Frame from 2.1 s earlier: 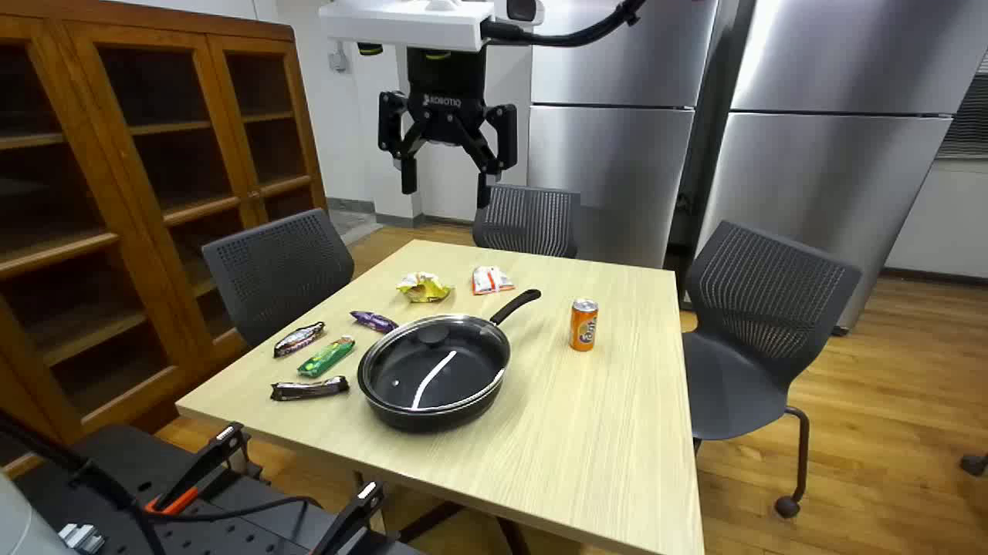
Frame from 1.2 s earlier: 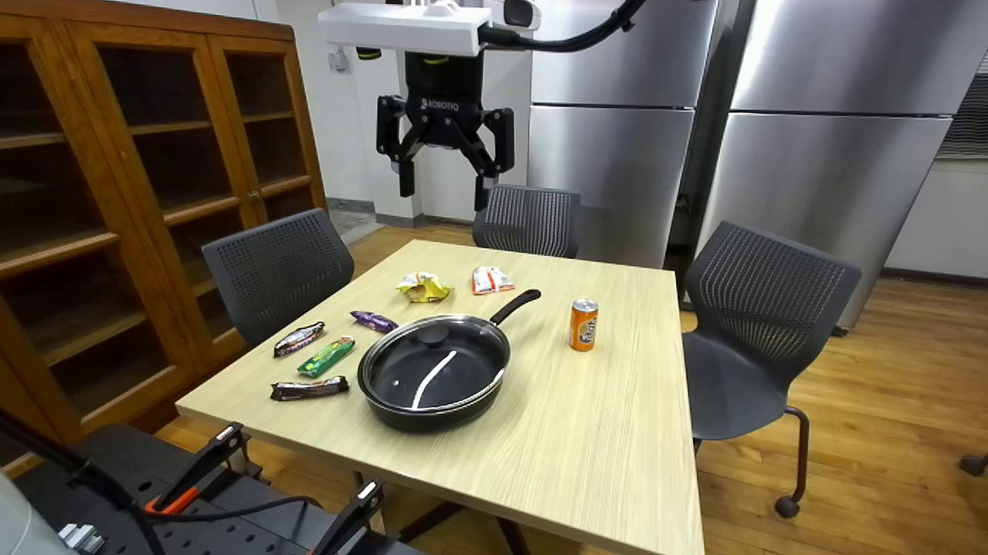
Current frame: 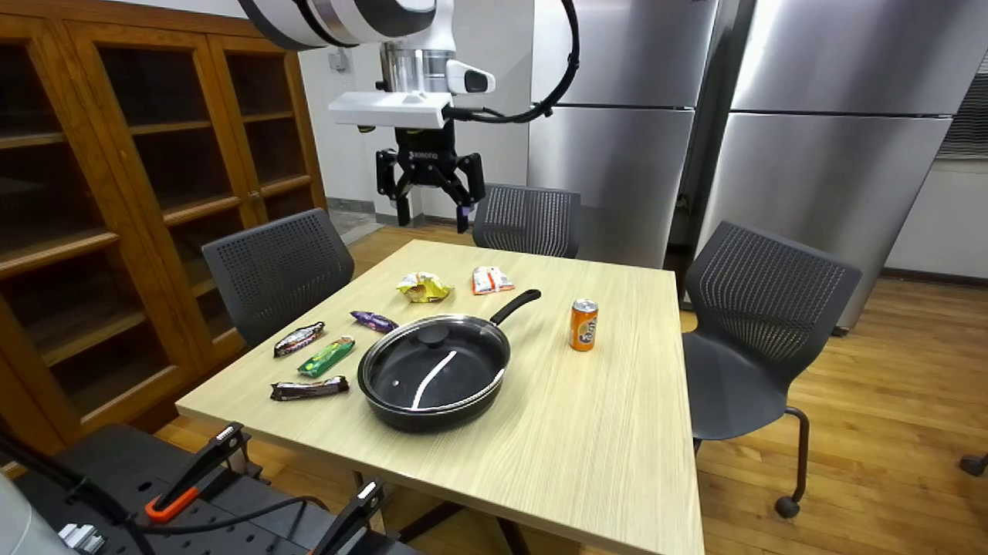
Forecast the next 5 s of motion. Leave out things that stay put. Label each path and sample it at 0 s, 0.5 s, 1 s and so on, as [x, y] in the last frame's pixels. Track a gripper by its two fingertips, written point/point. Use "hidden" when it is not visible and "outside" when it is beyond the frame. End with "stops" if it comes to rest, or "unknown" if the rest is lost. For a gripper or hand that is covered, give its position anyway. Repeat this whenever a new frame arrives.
gripper: [463, 230]/[407, 226] [459, 253]/[409, 247] [451, 281]/[407, 274] [451, 300]/[408, 293] [454, 312]/[413, 304] [456, 311]/[416, 304] [458, 316]/[419, 312] [451, 327]/[414, 325] [450, 338]/[412, 333] [450, 340]/[413, 333] [446, 343]/[420, 338]

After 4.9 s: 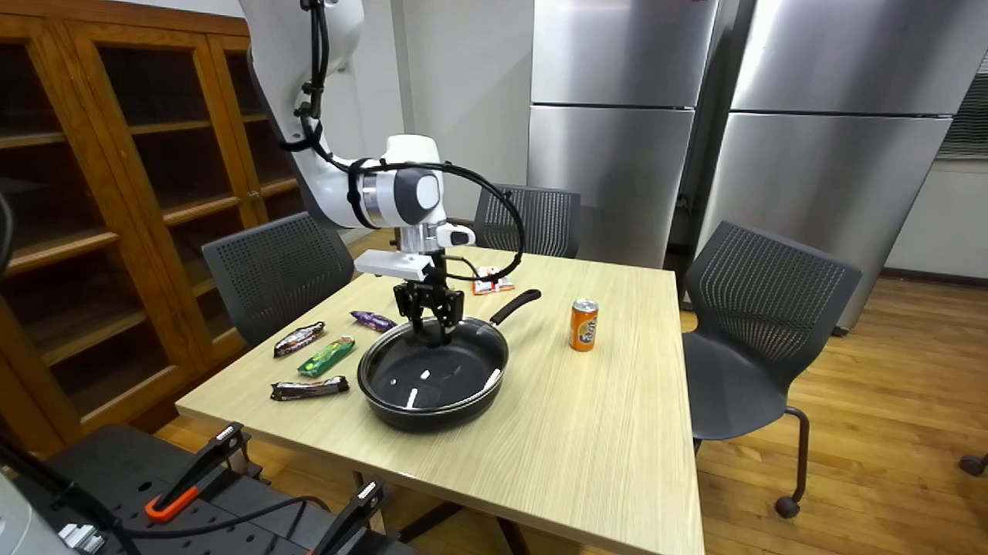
glass lid with black knob: [434, 362] [436, 361] [440, 359] [451, 351] [475, 349] [502, 358] [528, 371] [554, 385] [574, 395] [586, 402] [598, 409]
gripper: [446, 343]/[421, 338] [446, 343]/[420, 338] [451, 338]/[425, 332] [461, 331]/[435, 322] [486, 328]/[462, 317] [510, 338]/[487, 323] [537, 348]/[514, 331] [564, 368]/[543, 348] [586, 382]/[567, 359] [592, 389]/[576, 365] [607, 400]/[593, 376]

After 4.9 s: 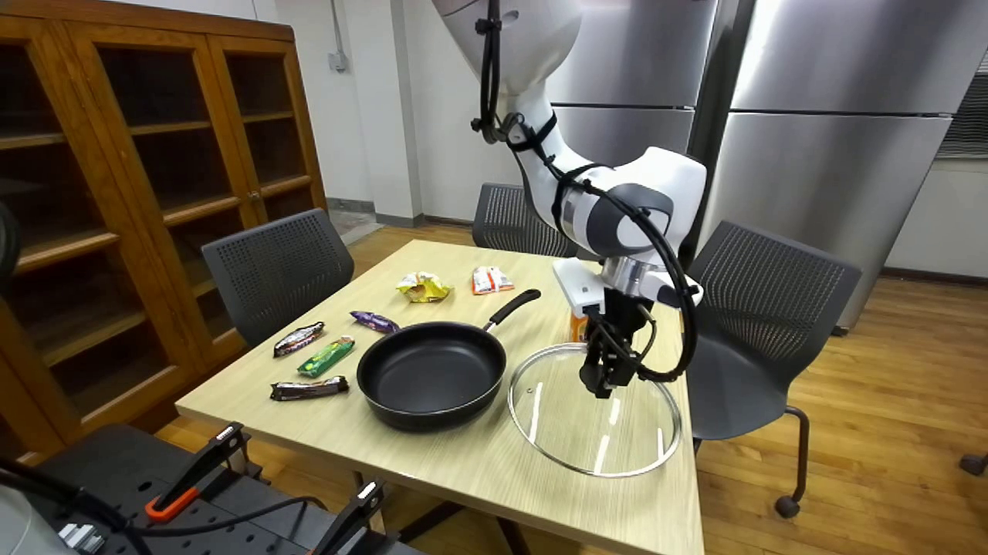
gripper: [602, 398]/[588, 374] [615, 401]/[602, 377] [609, 403]/[596, 380] [607, 402]/[594, 380] [608, 389]/[587, 357] [593, 369]/[568, 338] [548, 347]/[519, 322] [495, 331]/[464, 313] [452, 318]/[419, 305] [419, 309]/[384, 303] [401, 302]/[365, 301]

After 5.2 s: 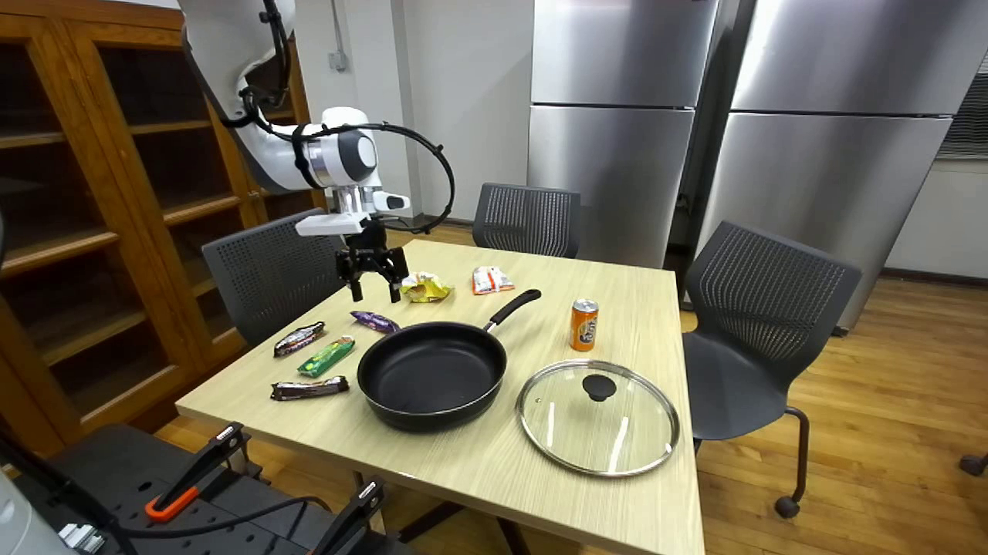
green snack bar: [326, 356] [326, 356] [326, 356] [326, 356] [326, 356] [326, 356] [326, 356] [326, 356] [327, 353] [337, 343] [352, 328]
gripper: [396, 300]/[360, 301] [379, 304]/[342, 306] [366, 312]/[330, 313] [357, 328]/[321, 327] [349, 343]/[313, 341] [349, 347]/[314, 343] [351, 350]/[316, 346] [343, 354]/[325, 352] [342, 352]/[327, 351] [344, 333]/[330, 331] [358, 317]/[343, 315]

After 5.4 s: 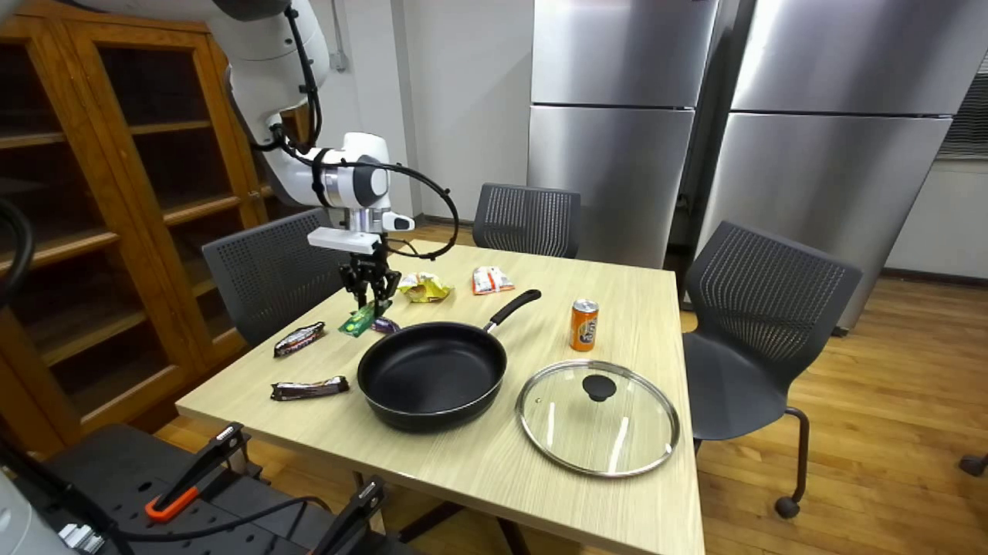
green snack bar: [364, 316] [391, 328] [418, 339] [436, 353] [446, 370] [446, 386] stops
gripper: [379, 314]/[364, 312] [408, 323]/[393, 319] [435, 340]/[421, 334] [457, 354]/[443, 347] [464, 371]/[450, 364] [462, 383]/[441, 373] [465, 372]/[429, 355] [447, 345]/[411, 331] [416, 328]/[377, 319] [388, 316]/[347, 312] [366, 308]/[325, 307]

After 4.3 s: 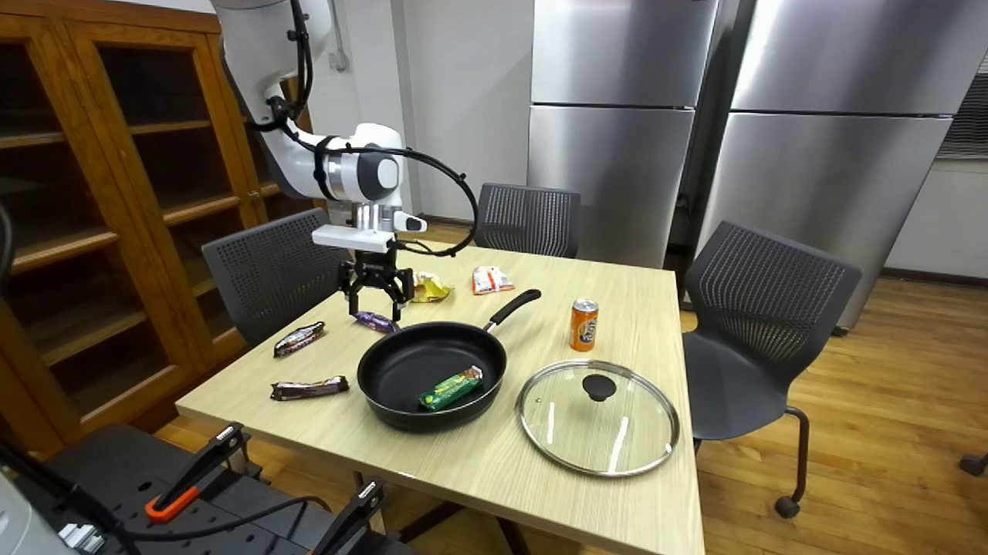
gripper: [396, 320]/[356, 314] [372, 310]/[331, 308] [361, 306]/[320, 307] [371, 302]/[332, 309] [385, 299]/[346, 308] [385, 299]/[347, 308] [385, 299]/[346, 308] [389, 294]/[351, 304] [395, 297]/[359, 308] [393, 302]/[359, 314] [392, 309]/[360, 321]

